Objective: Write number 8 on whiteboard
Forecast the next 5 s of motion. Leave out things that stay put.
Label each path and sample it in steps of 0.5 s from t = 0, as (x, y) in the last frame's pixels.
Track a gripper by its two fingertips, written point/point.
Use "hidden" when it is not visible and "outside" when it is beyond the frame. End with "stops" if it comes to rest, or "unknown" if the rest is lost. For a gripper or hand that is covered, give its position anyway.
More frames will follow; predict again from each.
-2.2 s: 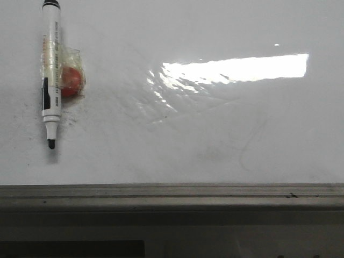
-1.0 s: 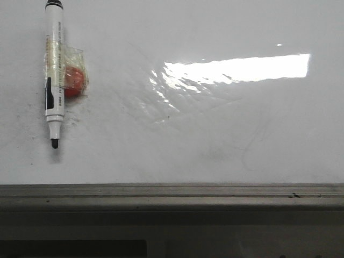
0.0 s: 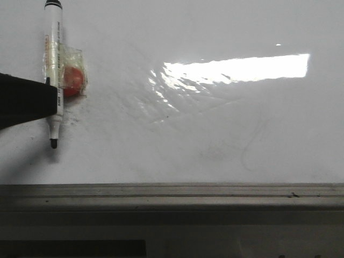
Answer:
white marker with taped red magnet: (56, 74) (85, 68) (114, 62) (157, 54) (168, 54) (166, 56) hidden hidden (175, 7) (176, 31) (191, 0)
left gripper: (56, 101)/(45, 97) (83, 97)/(71, 90) (110, 94)/(96, 83) (147, 95)/(133, 74) (153, 96)/(139, 72) (154, 99)/(139, 74) outside outside outside outside outside
right gripper: outside outside outside outside (172, 27)/(225, 23) (156, 43)/(175, 42) outside outside outside (174, 13)/(203, 10) outside

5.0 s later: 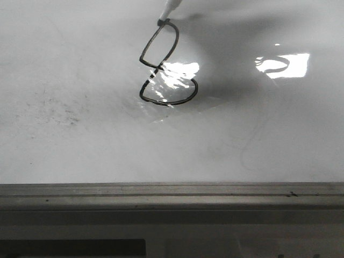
white marker with taped red magnet: (191, 0) (169, 12) (147, 24) (125, 37) (109, 46) (64, 81) (56, 75) (61, 76) stops
left gripper: outside outside outside (120, 75)/(102, 59) (109, 77)/(91, 68) (70, 103)/(53, 104) (61, 90)/(41, 100) (59, 75)/(33, 93) outside outside outside
right gripper: outside outside outside (117, 14)/(157, 10) (107, 15)/(159, 21) (113, 38)/(178, 47) (123, 53)/(187, 58) (125, 55)/(189, 60) (169, 44)/(195, 48) outside outside

